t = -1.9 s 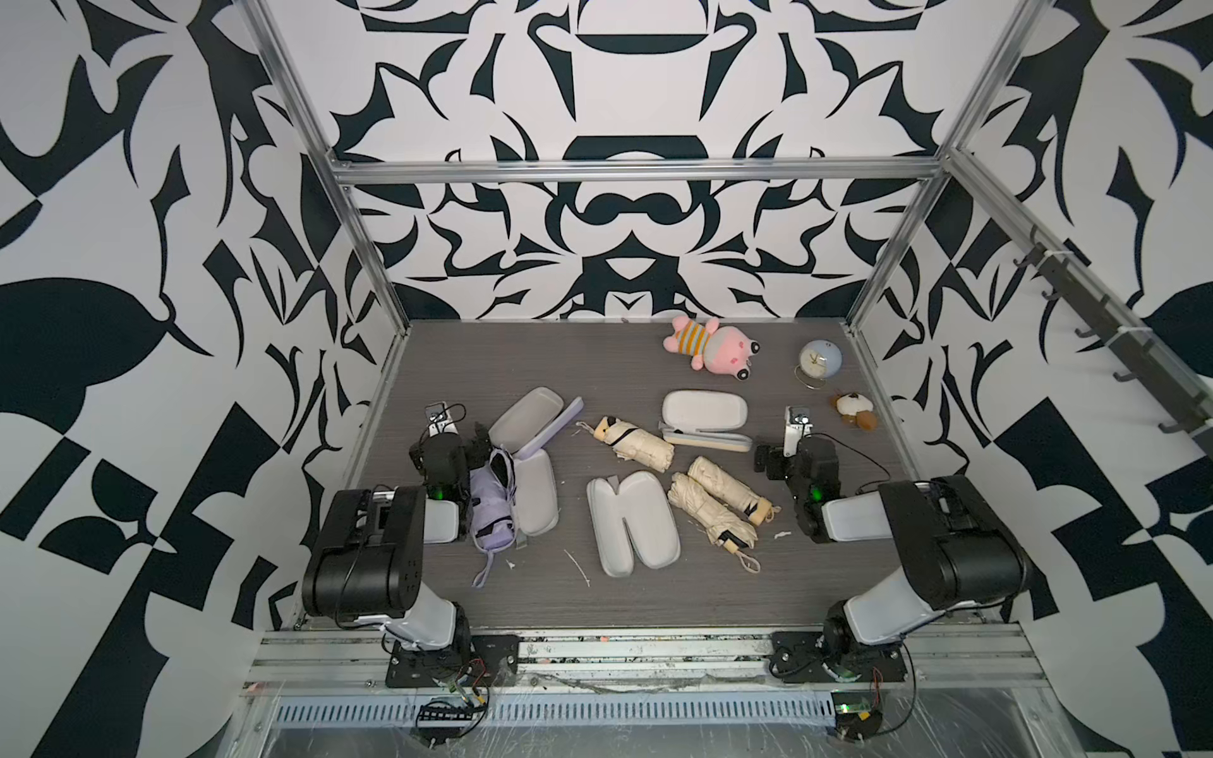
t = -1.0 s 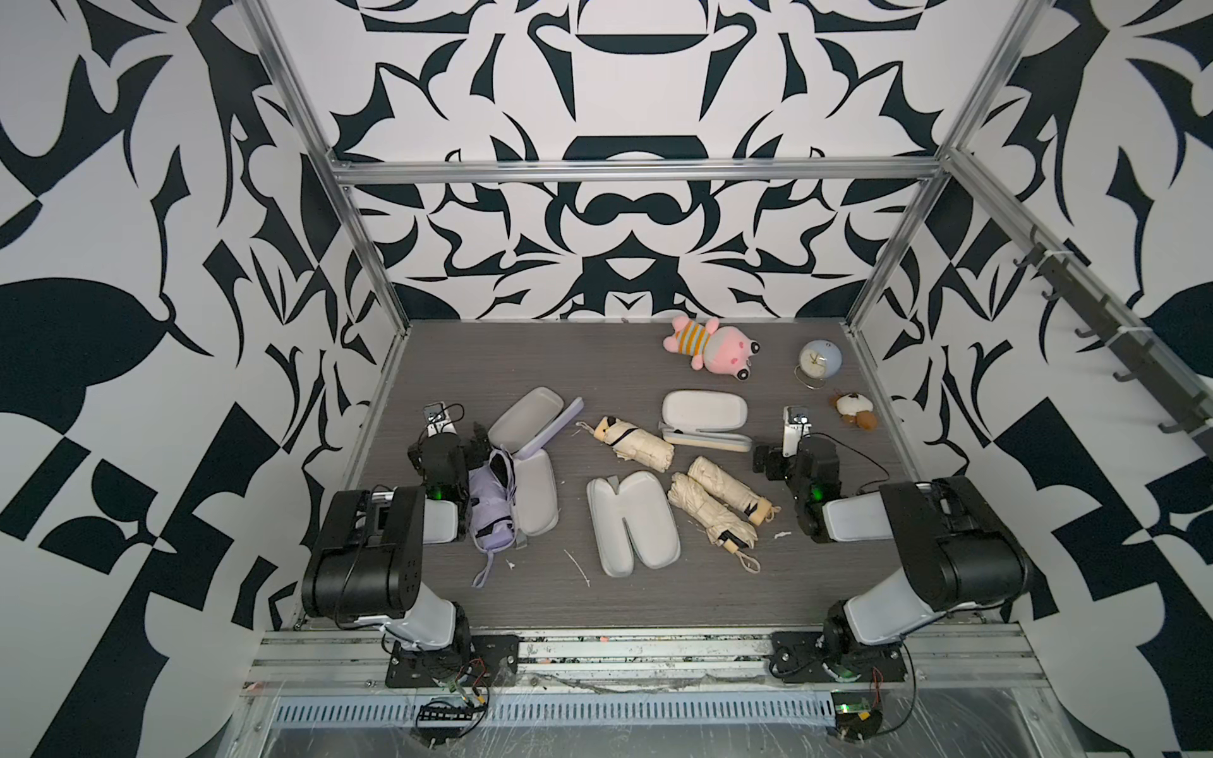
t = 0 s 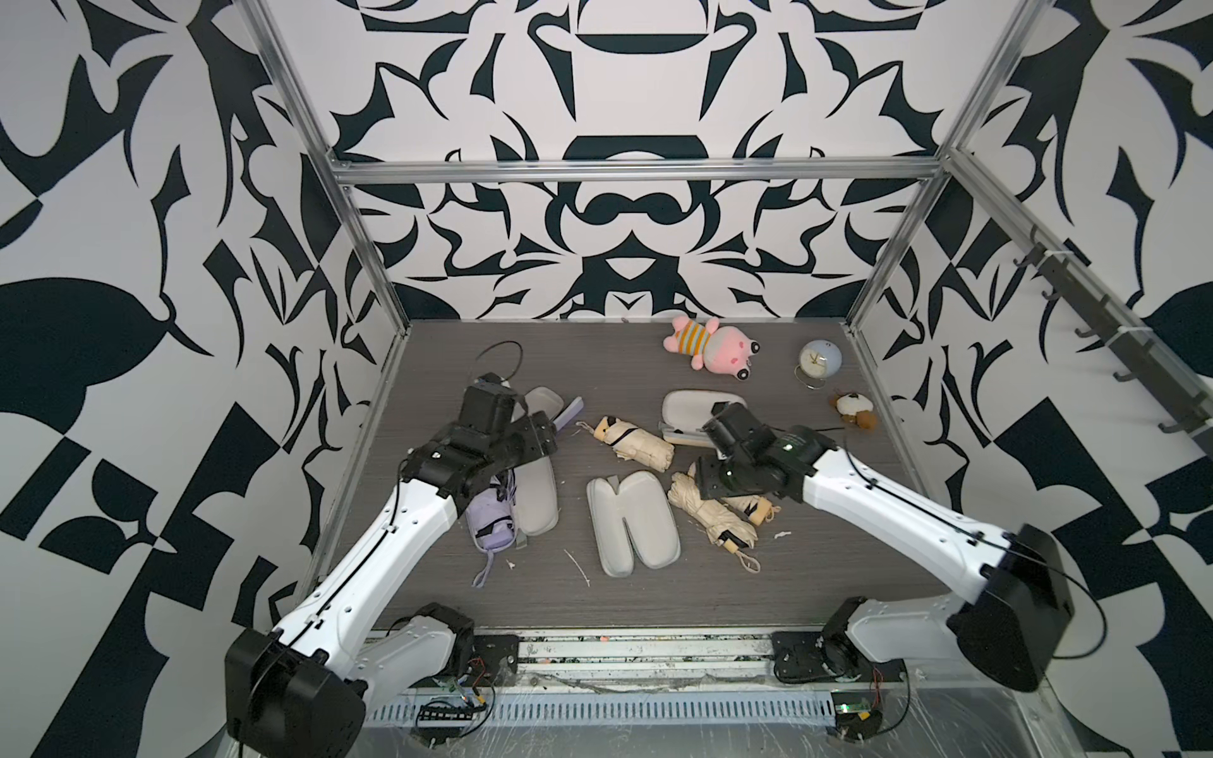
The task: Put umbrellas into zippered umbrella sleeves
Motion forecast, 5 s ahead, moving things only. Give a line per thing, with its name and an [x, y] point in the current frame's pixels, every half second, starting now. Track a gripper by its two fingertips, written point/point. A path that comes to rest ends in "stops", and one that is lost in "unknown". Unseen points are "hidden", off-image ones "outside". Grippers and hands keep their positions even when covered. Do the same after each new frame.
beige zippered umbrella sleeve: [633, 523] [633, 523] [634, 522] [635, 521] [650, 521] [661, 522] [670, 523] stops
beige folded umbrella: [713, 514] [713, 513] [712, 513] [711, 512] [688, 471] [672, 474] [662, 506] [656, 532] stops
left gripper: [542, 413]/[555, 447] [595, 482]/[603, 508] [595, 490]/[602, 515] [595, 498]/[601, 521] [609, 502]/[616, 522] [614, 498]/[622, 515] [614, 488]/[623, 502] [608, 487]/[618, 498] [618, 495]/[627, 506] stops
right gripper: [697, 464]/[703, 498] [695, 472]/[707, 504] [686, 481]/[702, 507] [677, 489]/[697, 510] [668, 459]/[685, 481] [658, 464]/[674, 485] [647, 491]/[664, 511] [641, 512]/[658, 532] [643, 506]/[654, 531] [643, 514]/[656, 540] [661, 497]/[665, 522]

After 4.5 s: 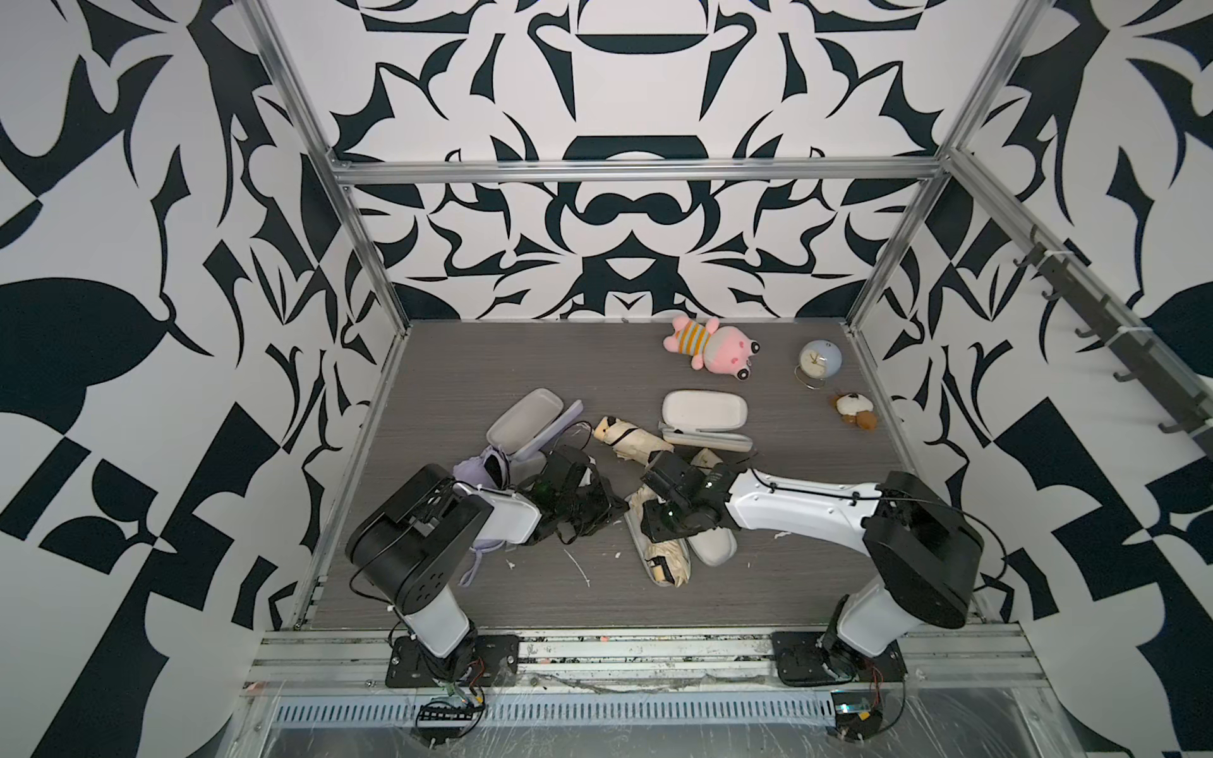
beige zippered umbrella sleeve: [680, 531] [678, 525] [676, 520] [669, 518] [661, 520] [652, 522] [648, 523] [651, 522] [653, 516] [646, 505] [638, 486]
left gripper: [618, 496]/[627, 508] [617, 492]/[626, 504] [616, 487]/[624, 500] [611, 481]/[621, 495] [603, 474]/[618, 489] [595, 467]/[614, 484] [612, 478]/[628, 494] [635, 493]/[646, 506] [635, 491]/[646, 502] [630, 481]/[630, 499] [631, 470]/[610, 500]
right gripper: [643, 514]/[656, 540] [661, 497]/[665, 522] [680, 480]/[675, 504] [681, 479]/[671, 502] [670, 487]/[658, 511] [658, 495]/[646, 519] [664, 504]/[655, 521] [671, 515]/[665, 526] [664, 522]/[656, 533] [658, 512]/[652, 522] [650, 495]/[644, 503]

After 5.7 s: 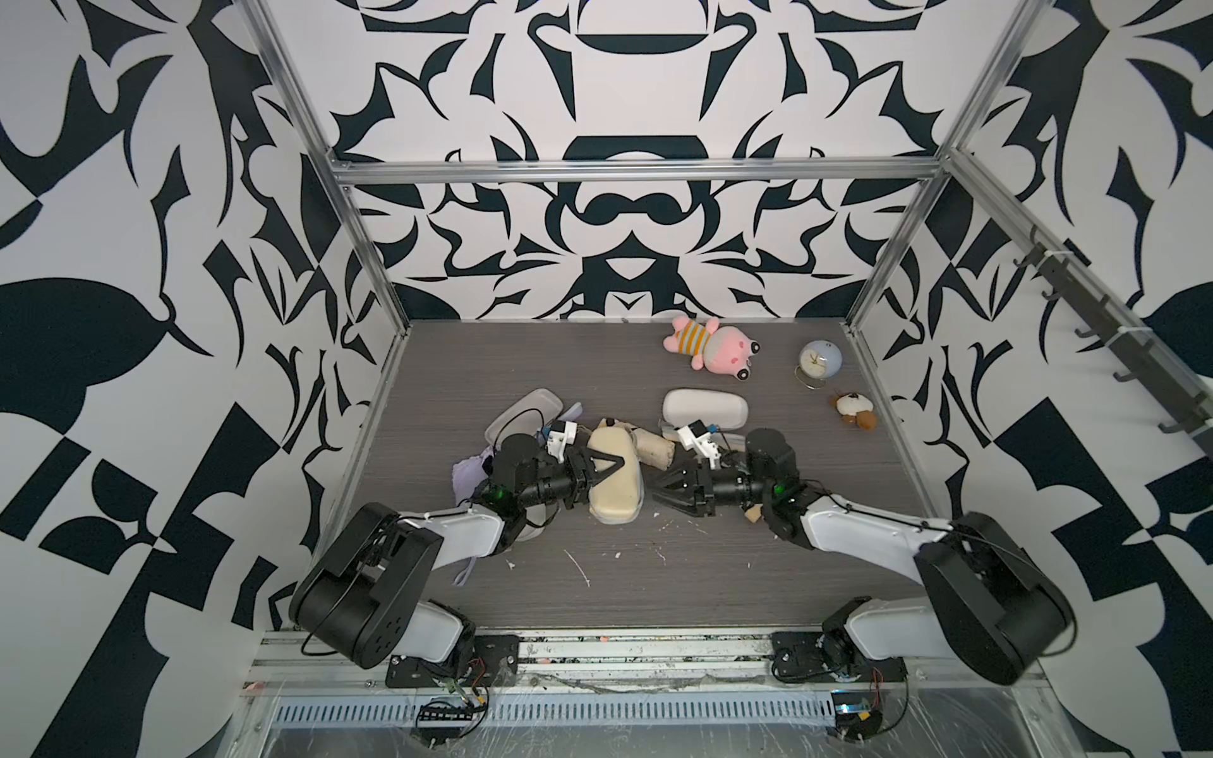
beige zippered umbrella sleeve: [614, 474] [620, 460] [621, 471] [624, 472] [622, 470] [619, 460] [625, 438] [603, 419] [622, 424] [625, 429] [622, 443]
left gripper: [624, 459]/[614, 470] [635, 447]/[629, 455] [638, 458]/[633, 465] [641, 460]/[635, 466] [639, 459]/[634, 465] [635, 451]/[629, 459] [635, 430]/[629, 442] [606, 406]/[605, 423] [629, 409]/[625, 426] [610, 404]/[605, 420] [603, 413]/[595, 426]
right gripper: [660, 485]/[654, 495] [663, 489]/[656, 498] [661, 460]/[655, 468] [661, 455]/[655, 462] [655, 466]/[650, 473] [636, 506]/[630, 512] [622, 485]/[616, 495] [656, 442]/[646, 449] [641, 432]/[627, 438] [646, 427]/[635, 433] [641, 434]/[630, 443]

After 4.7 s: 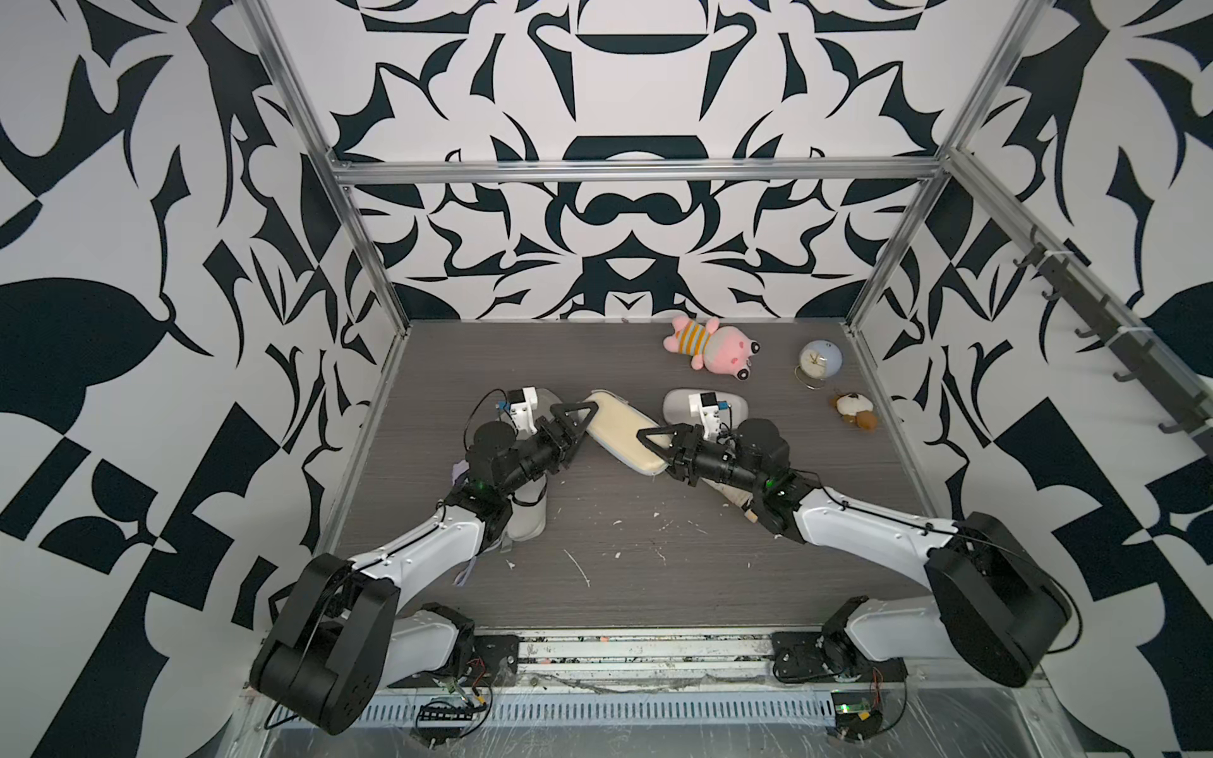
beige zippered umbrella sleeve: [627, 434] [618, 449] [608, 433] [602, 421] [605, 418] [601, 418] [607, 422] [621, 427] [612, 419] [624, 417] [637, 424]
left gripper: [595, 404]/[589, 419] [608, 419]/[599, 430] [598, 405]/[591, 419] [590, 394]/[584, 409] [591, 390]/[586, 405] [589, 391]/[585, 407] [597, 396]/[593, 412] [613, 402]/[609, 418] [597, 394]/[597, 411] [606, 396]/[606, 413] [574, 384]/[568, 407]
right gripper: [646, 428]/[637, 436] [637, 438]/[625, 447] [640, 450]/[631, 457] [641, 459]/[634, 462] [641, 454]/[633, 459] [639, 457]/[632, 463] [629, 457]/[621, 462] [615, 450]/[607, 456] [629, 434]/[619, 438] [635, 417]/[624, 419] [653, 412]/[642, 417]

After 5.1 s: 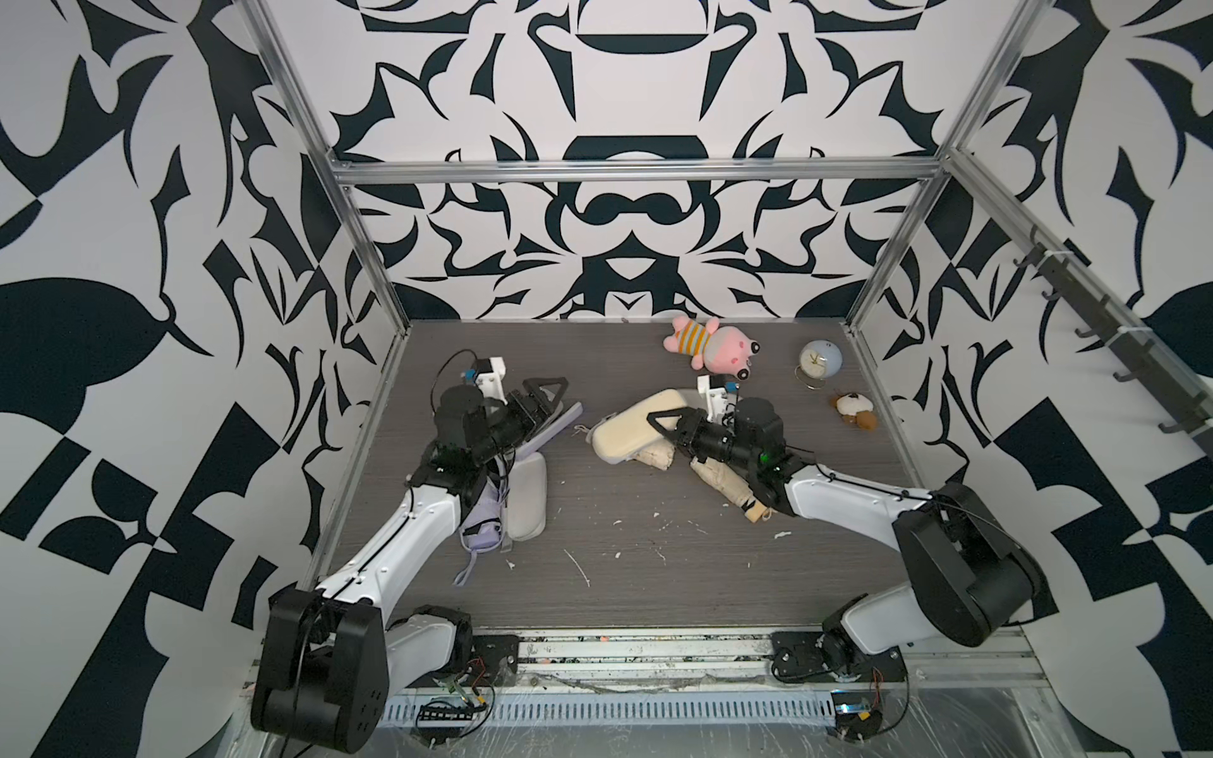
beige zippered umbrella sleeve: [641, 426] [618, 466] [620, 457] [613, 435] [622, 427] [624, 426] [621, 421] [616, 407] [628, 402] [637, 404] [633, 410]
left gripper: [565, 381]/[557, 406] [605, 417]/[625, 430] [629, 453]/[622, 462] [624, 433]/[618, 441] [633, 425]/[626, 434] [635, 424]/[627, 434] [632, 419]/[626, 428] [629, 402]/[624, 413] [637, 394]/[630, 406] [644, 392]/[636, 405] [636, 384]/[630, 394]
right gripper: [658, 411]/[646, 417] [635, 438]/[625, 449] [637, 430]/[627, 442] [677, 439]/[667, 447] [654, 456]/[647, 464] [650, 449]/[643, 456] [638, 460]/[630, 466] [614, 483]/[606, 491] [646, 430]/[637, 435] [646, 424]/[637, 429] [646, 439]/[637, 447]

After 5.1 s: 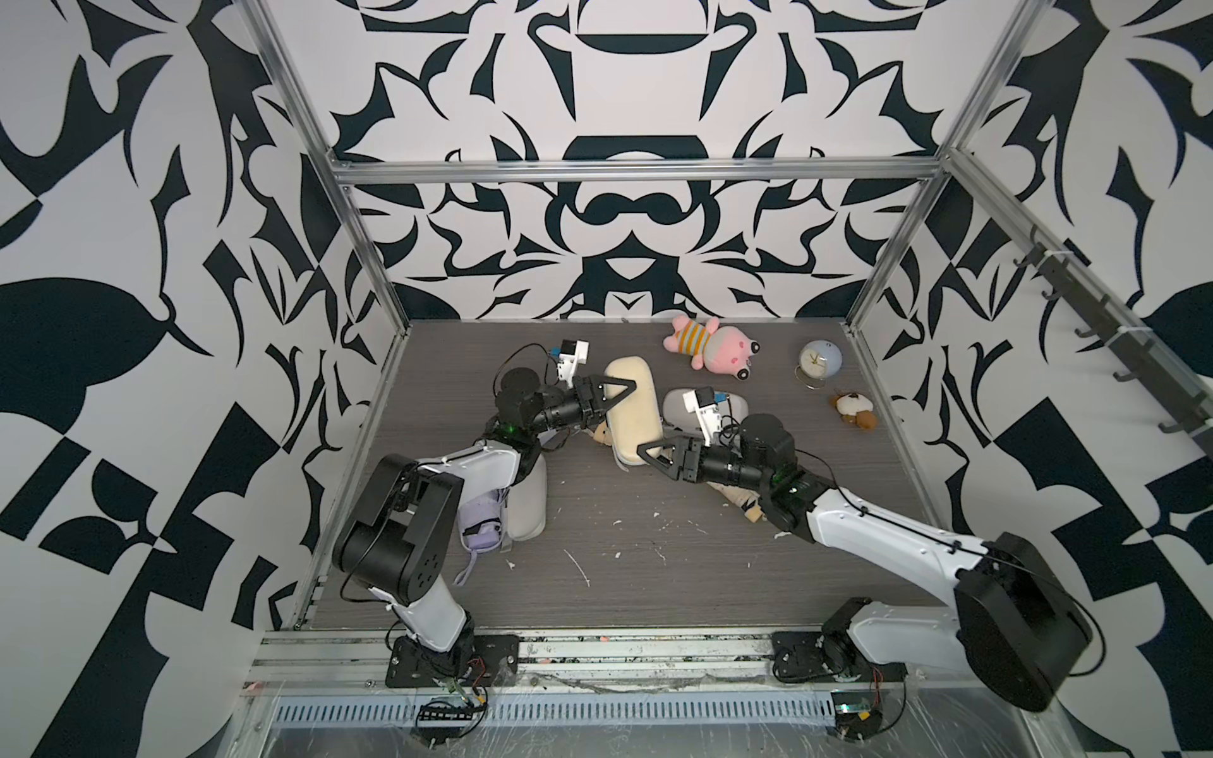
beige zippered umbrella sleeve: [633, 411] [622, 406] [625, 417] [627, 419] [627, 420] [626, 418] [625, 419] [628, 418] [646, 409] [721, 414] [781, 451]
left gripper: [635, 383]/[629, 392] [633, 381]/[627, 390] [641, 394]/[635, 402] [642, 397]/[636, 404] [642, 397]/[636, 405] [640, 394]/[634, 403] [634, 395]/[628, 406] [632, 395]/[626, 406] [635, 379]/[629, 391] [646, 368]/[639, 383] [580, 373]/[580, 392]
right gripper: [646, 442]/[637, 449] [660, 457]/[652, 464] [658, 443]/[650, 451] [654, 446]/[646, 453] [645, 456]/[638, 463] [628, 477]/[621, 483] [622, 479]/[614, 486] [631, 465]/[623, 473] [691, 424]/[679, 433] [722, 420]/[710, 427] [775, 451]/[764, 463]

